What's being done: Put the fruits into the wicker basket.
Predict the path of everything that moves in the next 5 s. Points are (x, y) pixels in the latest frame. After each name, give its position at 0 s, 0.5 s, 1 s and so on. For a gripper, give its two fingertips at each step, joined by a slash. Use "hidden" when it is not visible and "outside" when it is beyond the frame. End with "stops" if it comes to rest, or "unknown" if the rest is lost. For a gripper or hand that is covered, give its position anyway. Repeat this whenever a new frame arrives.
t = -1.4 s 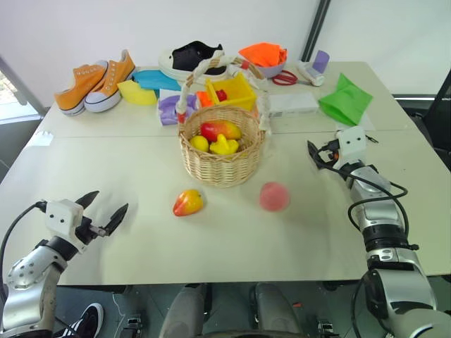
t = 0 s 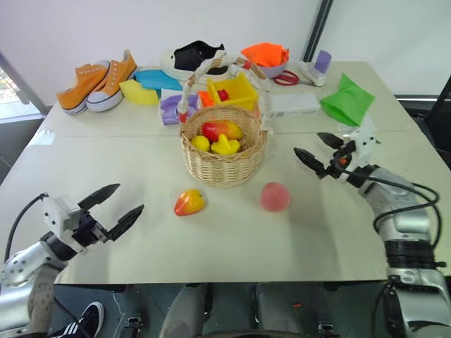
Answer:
pink peach: (275, 196) (275, 196) (274, 195) (255, 180) (224, 154) (206, 140) (206, 141) (206, 141) (206, 141) (216, 141) (214, 142)
small red-yellow mango: (190, 203) (190, 203) (190, 203) (190, 203) (190, 203) (190, 203) (190, 203) (191, 204) (192, 204) (212, 103) (243, 134)
wicker basket: (224, 135) (224, 135) (224, 135) (224, 135) (224, 135) (224, 135) (224, 135) (224, 135) (224, 135) (235, 136) (233, 136)
large red-yellow mango: (223, 131) (223, 131) (223, 131) (223, 131) (223, 131) (223, 131) (223, 131) (223, 131) (223, 131) (233, 130) (231, 130)
yellow toy banana bunch: (225, 146) (225, 146) (225, 146) (226, 146) (227, 146) (229, 146) (230, 146) (230, 146) (230, 146) (239, 146) (236, 146)
left gripper: (120, 184)/(144, 204) (131, 189)/(152, 214) (142, 196)/(159, 225) (144, 193)/(163, 220) (144, 184)/(164, 210) (149, 180)/(171, 204) (170, 182)/(190, 202) (189, 188)/(206, 210) (192, 192)/(207, 209) (205, 90)/(233, 103) (225, 92)/(253, 108)
right gripper: (294, 148)/(317, 133) (279, 173)/(295, 152) (265, 197)/(275, 173) (244, 176)/(257, 153) (212, 135)/(232, 109) (225, 134)/(244, 104) (266, 204)/(276, 169) (269, 212)/(278, 176) (266, 206)/(276, 170) (261, 195)/(274, 163) (259, 190)/(273, 158)

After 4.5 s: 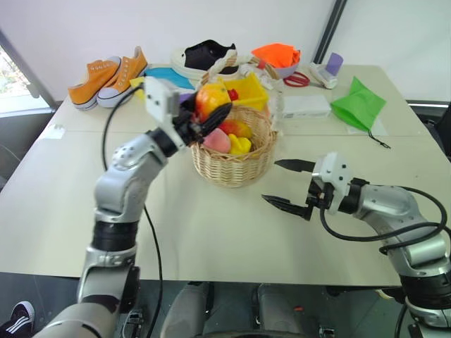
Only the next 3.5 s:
pink peach: (216, 141) (214, 142) (211, 142) (208, 143) (220, 146) (317, 149) (344, 148) (346, 145)
small red-yellow mango: (212, 103) (243, 134) (246, 134) (250, 134) (257, 134) (355, 141) (382, 145) (382, 146)
wicker basket: (235, 136) (233, 136) (229, 136) (226, 135) (237, 136) (339, 139) (368, 140) (368, 140)
large red-yellow mango: (233, 130) (231, 130) (228, 130) (225, 130) (230, 130) (323, 132) (350, 132) (351, 132)
yellow lemon: hidden hidden hidden hidden (213, 143) (304, 142) hidden hidden
yellow toy banana bunch: (239, 146) (236, 146) (234, 145) (232, 145) (242, 146) (340, 151) (367, 151) (366, 150)
left gripper: (205, 90)/(233, 103) (225, 92)/(253, 108) (179, 131)/(204, 148) (132, 169)/(156, 188) (125, 174)/(149, 194) (157, 169)/(177, 192) (165, 166)/(184, 189) (157, 163)/(177, 183)
right gripper: (261, 195)/(274, 163) (259, 190)/(273, 158) (253, 154)/(271, 133) (247, 118)/(270, 108) (268, 105)/(279, 102) (385, 115)/(394, 112) (403, 121)/(423, 120) (380, 126)/(419, 130)

